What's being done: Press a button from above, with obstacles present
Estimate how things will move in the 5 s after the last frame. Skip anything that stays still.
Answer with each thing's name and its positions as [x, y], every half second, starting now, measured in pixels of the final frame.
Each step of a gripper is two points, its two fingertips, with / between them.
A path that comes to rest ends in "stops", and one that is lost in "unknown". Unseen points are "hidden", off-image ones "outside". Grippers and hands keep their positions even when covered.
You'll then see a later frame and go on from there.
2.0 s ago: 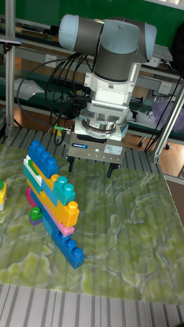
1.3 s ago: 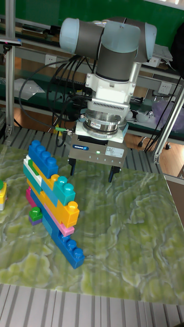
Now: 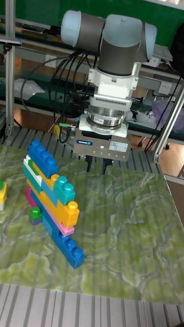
black two-finger gripper: [88, 172]/[103, 174] [93, 172]/[98, 172] [93, 171]/[98, 172] [93, 171]/[98, 172] [92, 171]/[97, 172] [92, 171]/[96, 171] [91, 169]/[96, 169] [90, 168]/[95, 168] [87, 166]/[92, 165] [84, 163]/[89, 163] [75, 161]/[80, 160]

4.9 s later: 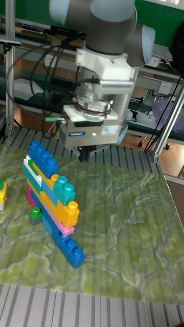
black two-finger gripper: [81, 161]/[87, 161] [48, 159]/[53, 158] [20, 161]/[26, 161] [1, 170]/[6, 170] outside outside outside outside outside outside outside

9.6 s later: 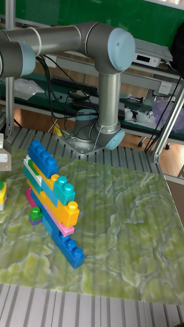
black two-finger gripper: outside outside outside outside outside outside [0, 179]/[3, 179] [37, 174]/[42, 175] [62, 173]/[68, 174] [70, 178]/[75, 179] [77, 183]/[83, 184]

